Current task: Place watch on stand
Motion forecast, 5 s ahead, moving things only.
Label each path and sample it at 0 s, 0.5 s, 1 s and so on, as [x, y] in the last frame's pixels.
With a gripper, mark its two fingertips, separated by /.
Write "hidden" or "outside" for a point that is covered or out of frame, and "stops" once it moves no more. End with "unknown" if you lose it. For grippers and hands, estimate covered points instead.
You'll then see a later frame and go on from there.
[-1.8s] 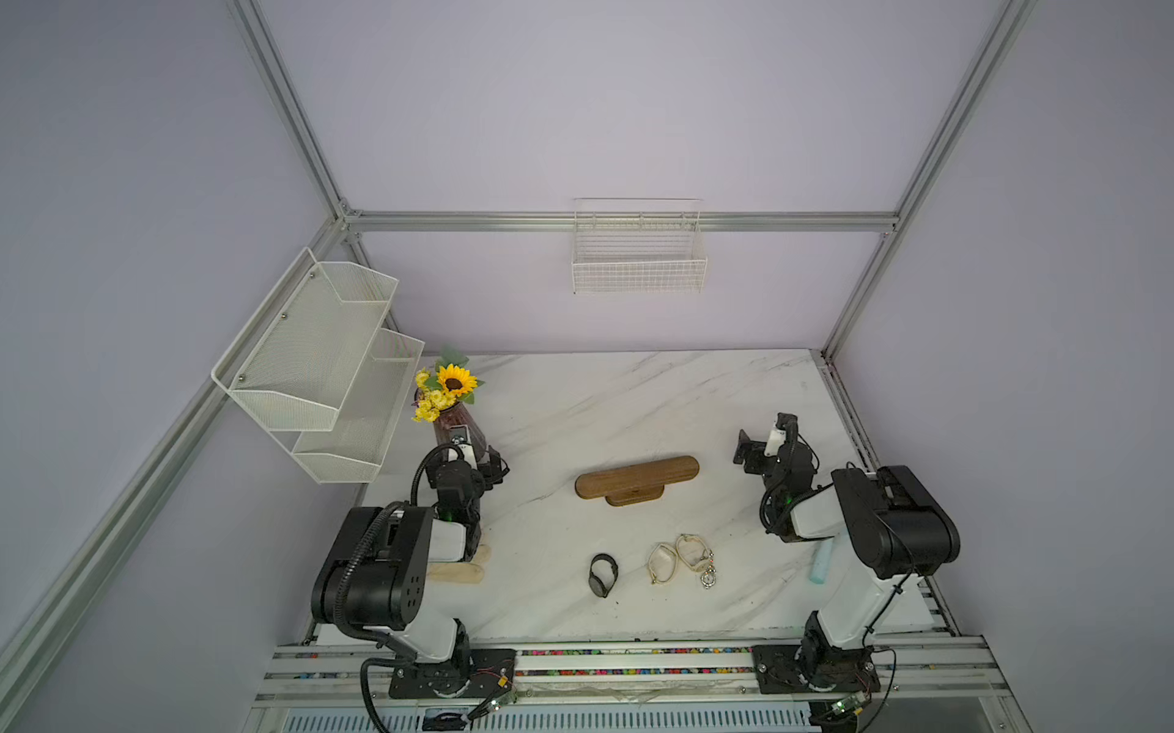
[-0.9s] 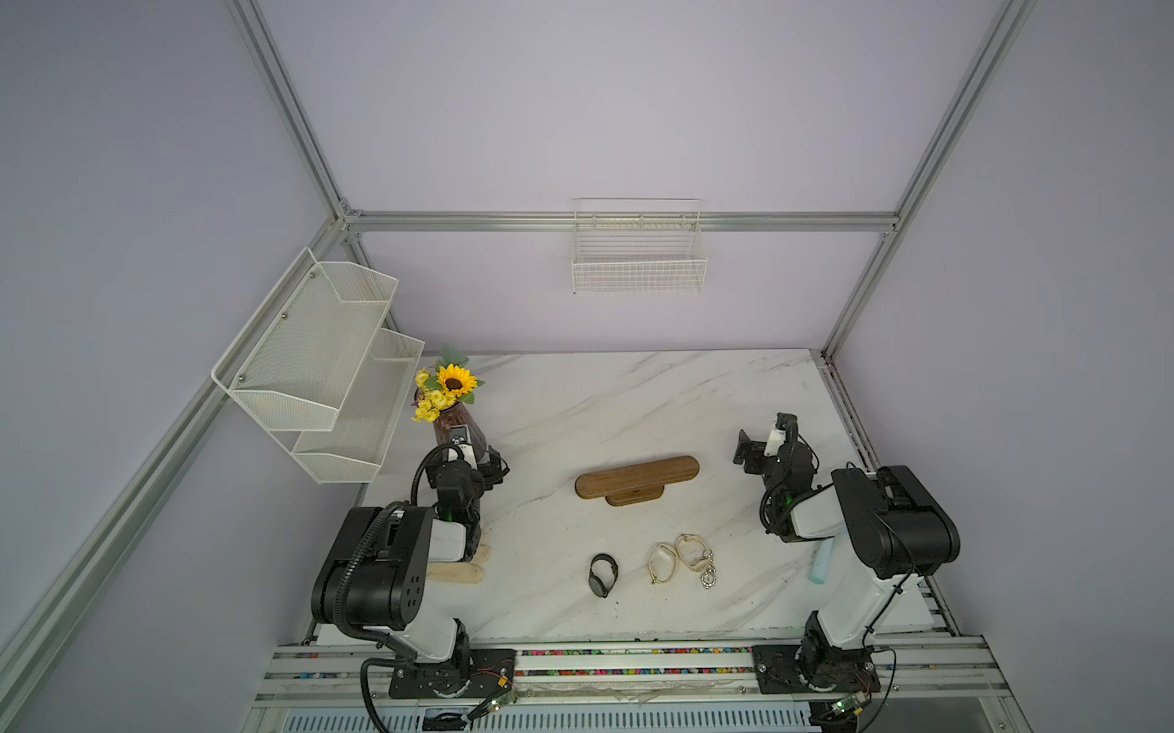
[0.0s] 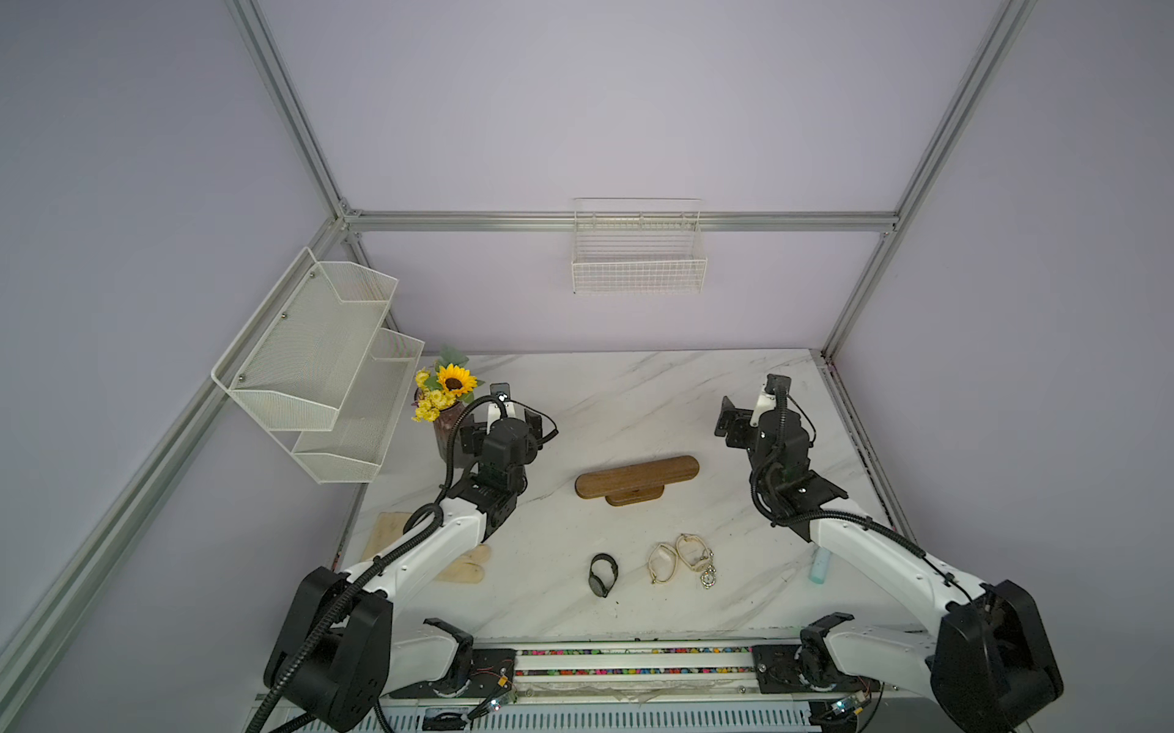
black watch: [602, 575] [602, 575] [602, 575] [602, 575] hidden hidden hidden [602, 575] [602, 577] [600, 574] [592, 530]
robot's left gripper: [474, 415]/[524, 412] [480, 424]/[521, 416] [478, 434]/[513, 425] [454, 464]/[495, 448] [459, 474]/[500, 458] [459, 474]/[500, 458] stops
robot's right gripper: [725, 399]/[770, 405] [681, 470]/[703, 467] [613, 549]/[631, 534] [584, 585]/[601, 566] [579, 593]/[593, 576] [580, 592]/[596, 573] [585, 586]/[599, 571] [592, 588]/[604, 574] [593, 596]/[601, 586] [591, 587]/[595, 583] [581, 543]/[584, 541]

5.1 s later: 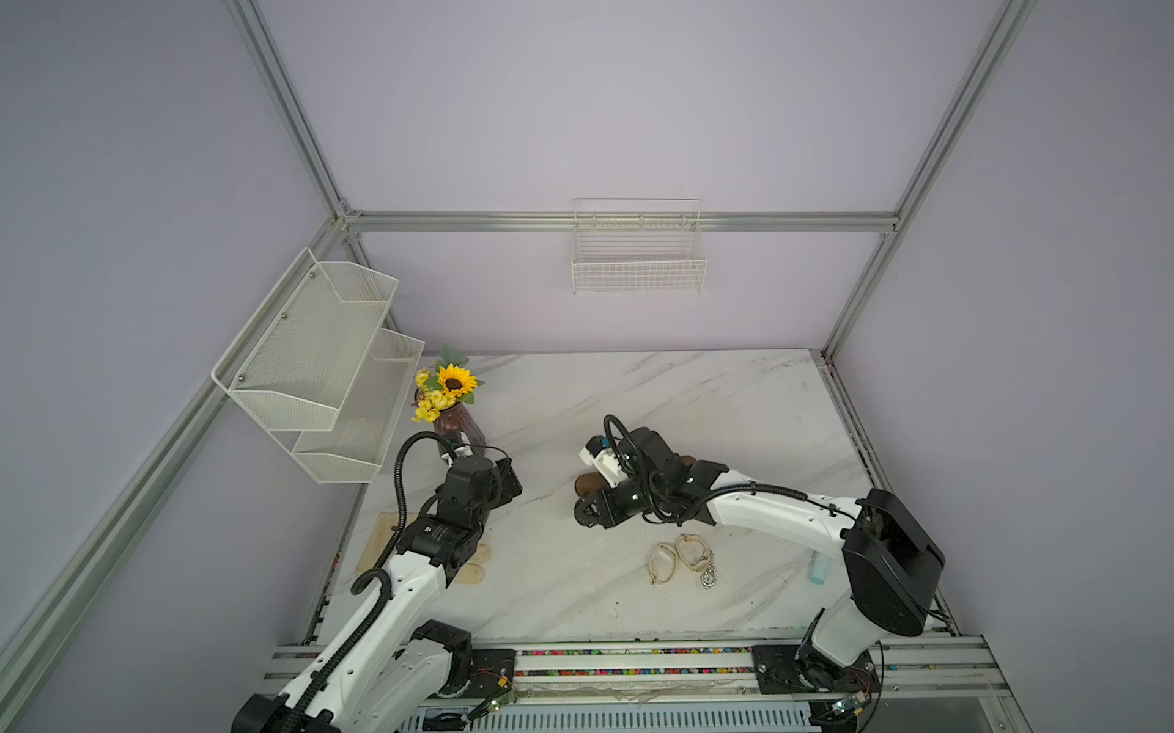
black watch: [589, 511] [600, 427] [600, 414] [607, 419] [615, 425] [613, 489] [607, 556] [607, 569] [611, 574] stops
robot's left gripper: [467, 481]/[508, 465] [510, 447]/[549, 435] [562, 424]/[578, 418] [587, 419]/[597, 416] [590, 418]/[598, 415] [528, 420]/[543, 412] [523, 438]/[538, 425] [525, 447]/[541, 431] [537, 451]/[542, 446] [565, 493]/[566, 493] [552, 495]/[553, 495]
robot's right gripper: [577, 514]/[580, 513] [590, 425]/[591, 426] [592, 411]/[593, 412] [593, 403]/[593, 404] [596, 404]/[596, 406] [606, 482]/[608, 482] [598, 588]/[601, 585] [593, 588]/[610, 572] [612, 574]/[619, 569] [628, 613]/[629, 612] [604, 608]/[605, 607]

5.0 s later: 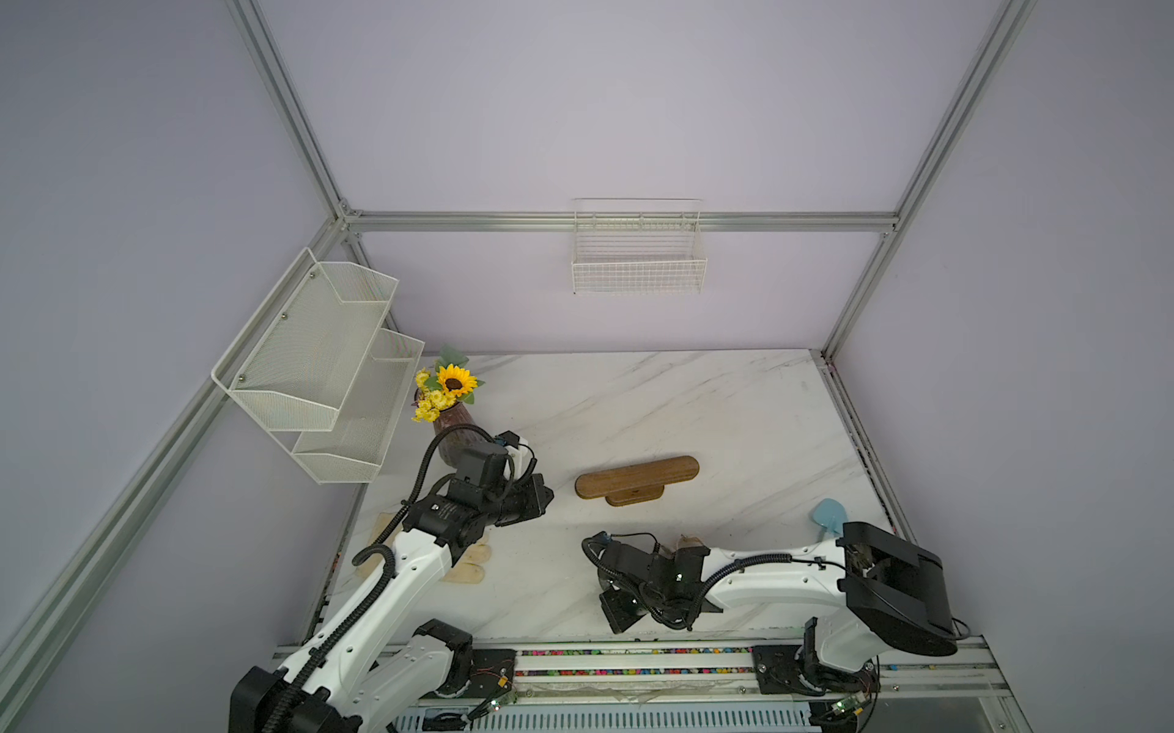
black watch: [613, 577] [618, 550] [618, 550] [619, 549] [620, 546] [618, 541] [618, 540] [617, 538] [595, 514] [564, 486] [564, 484]
robot's left gripper: [552, 495]/[553, 495] [559, 501]/[560, 501] [570, 525]/[599, 529] [592, 546]/[600, 549] [604, 533]/[627, 540] [620, 531]/[639, 538] [621, 546]/[635, 552] [629, 544]/[632, 546] [622, 509]/[625, 509] [555, 483]/[558, 483] [573, 485]/[575, 484]
robot's right gripper: [605, 606]/[606, 606] [636, 563]/[637, 563] [639, 563]/[640, 563] [629, 580]/[630, 580] [638, 555]/[639, 555] [644, 524]/[644, 524] [700, 497]/[701, 497] [713, 501]/[714, 502] [702, 496]/[702, 496] [673, 448]/[674, 448] [676, 433]/[677, 433]

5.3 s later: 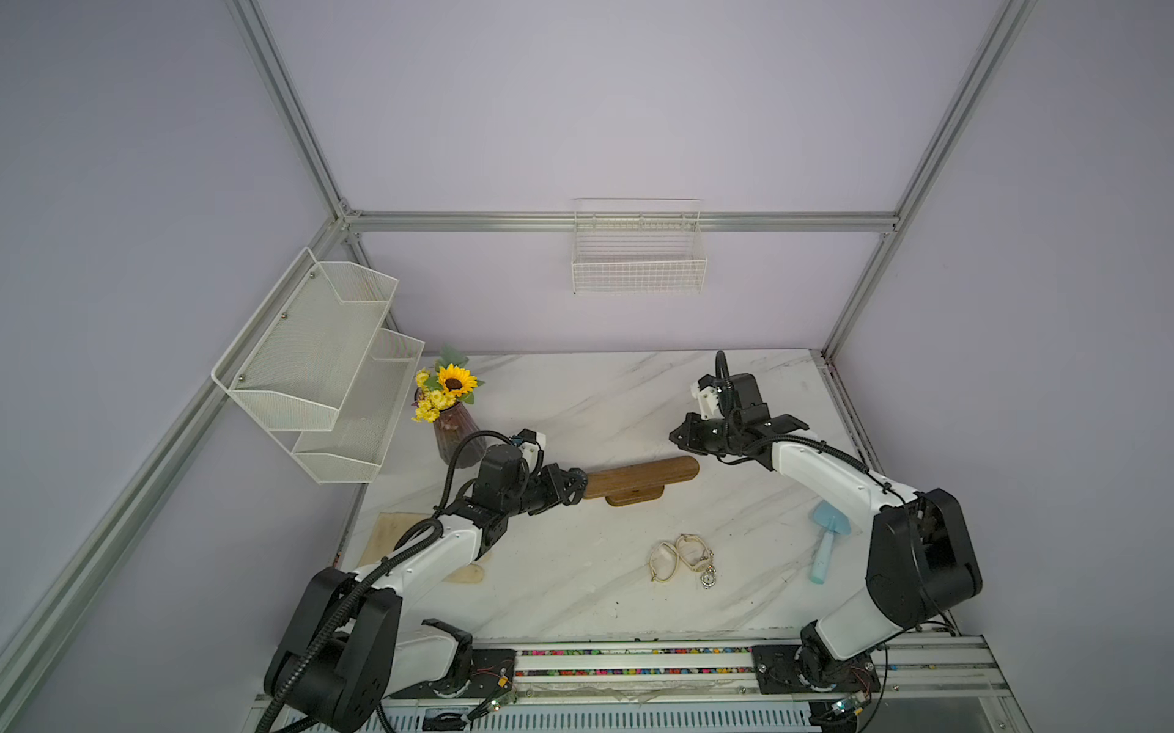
black watch: [572, 484] [576, 483] [581, 481] [587, 476] [589, 473] [587, 473] [591, 469] [595, 465] stops
wooden watch stand: [637, 480] [639, 480] [641, 481] [648, 484] stops
robot's left gripper: [578, 481]/[580, 480] [584, 481]/[585, 480] [585, 480]/[586, 479] [592, 484]/[594, 483] [593, 471]/[595, 470] [592, 471]/[593, 470] [593, 470]/[594, 470] [596, 464]/[597, 463] stops
robot's right gripper: [671, 436]/[671, 437] [674, 440]/[675, 441] [680, 459]/[681, 459] [705, 448]/[705, 448] [717, 482]/[719, 483] [699, 484]/[718, 499] [696, 482]/[712, 497] [693, 473]/[706, 484] [691, 464]/[703, 476] [709, 469]/[725, 485] [706, 489]/[717, 502]

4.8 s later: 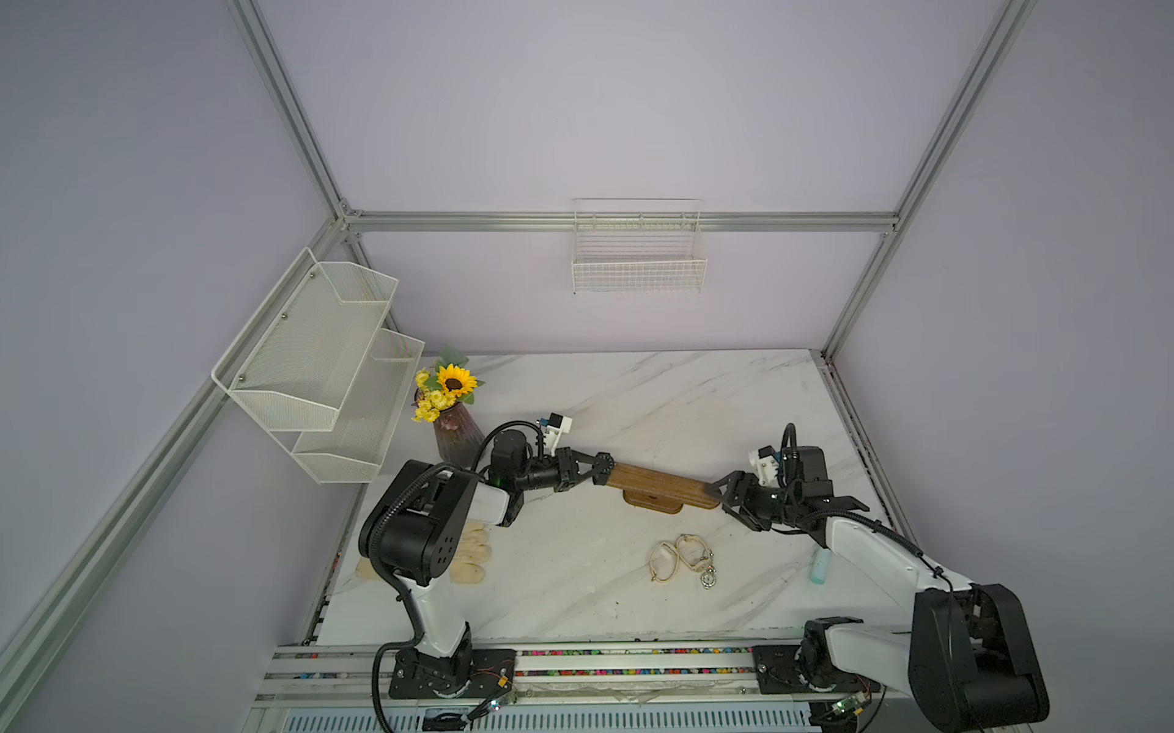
wooden watch stand: [658, 487] [653, 478] [648, 472] [644, 469] stops
robot's left gripper: [604, 466]/[605, 465] [603, 466]/[604, 465] [597, 462]/[598, 461] [605, 465]/[605, 464] [617, 464]/[617, 463] [612, 461]/[619, 454] [599, 470]/[612, 463] [586, 467]/[606, 461] [598, 483]/[608, 482] [585, 500]/[608, 496] [583, 503]/[604, 497]
robot's right gripper: [707, 489]/[723, 506] [701, 484]/[707, 490] [695, 471]/[700, 477] [689, 464]/[693, 470] [688, 464]/[692, 470] [688, 463]/[692, 468] [692, 463]/[696, 469] [700, 460]/[714, 474] [682, 497]/[693, 498] [662, 545]/[684, 538] [665, 552]/[678, 547]

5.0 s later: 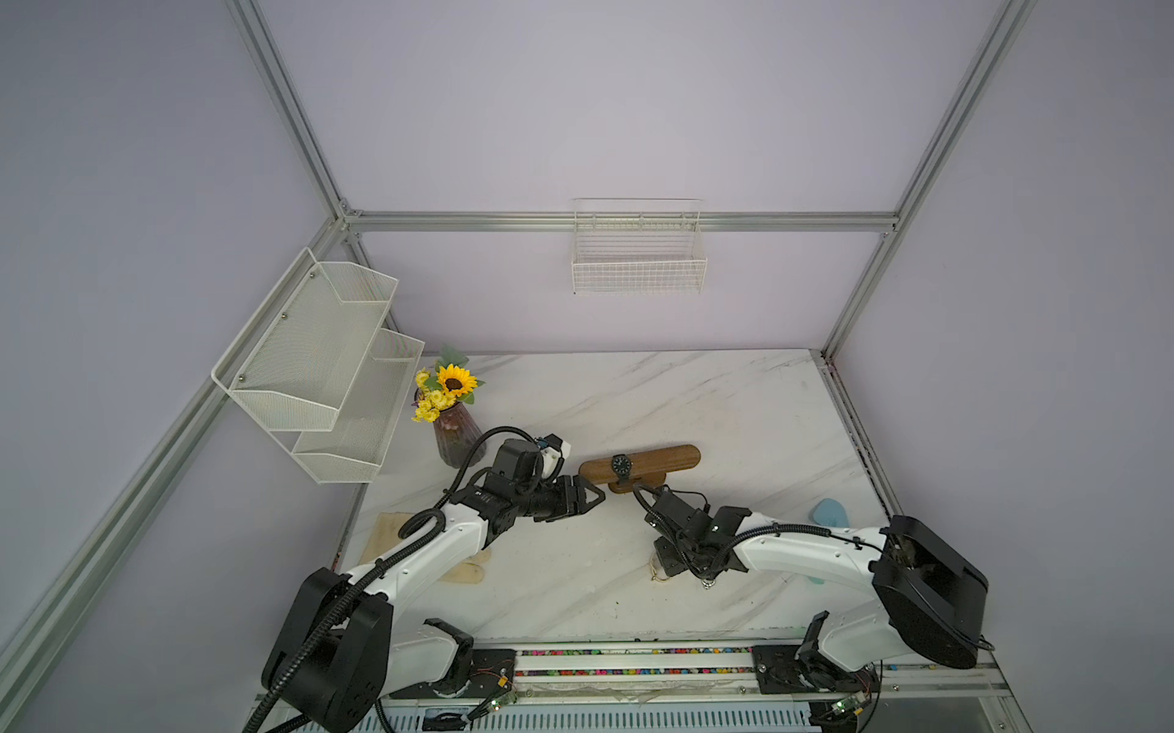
beige watch: [662, 563] [642, 548] [624, 545] [609, 542] [607, 542] [607, 542] [609, 542] [612, 528] [584, 476] stops
robot's left gripper: [583, 503]/[604, 497] [583, 500]/[600, 494] [573, 519]/[592, 513] [582, 529]/[600, 525] [604, 547]/[621, 544] [618, 534]/[631, 531] [621, 535]/[628, 533] [625, 521]/[628, 520] [586, 473]/[588, 472] stops
robot's right gripper: [665, 552]/[678, 547] [649, 536]/[654, 534] [616, 539]/[630, 536] [639, 527]/[660, 527] [694, 501]/[709, 506] [702, 502]/[717, 506] [709, 501]/[724, 504] [709, 500]/[724, 504] [706, 479]/[719, 483] [713, 468]/[724, 474] [706, 464]/[717, 470]

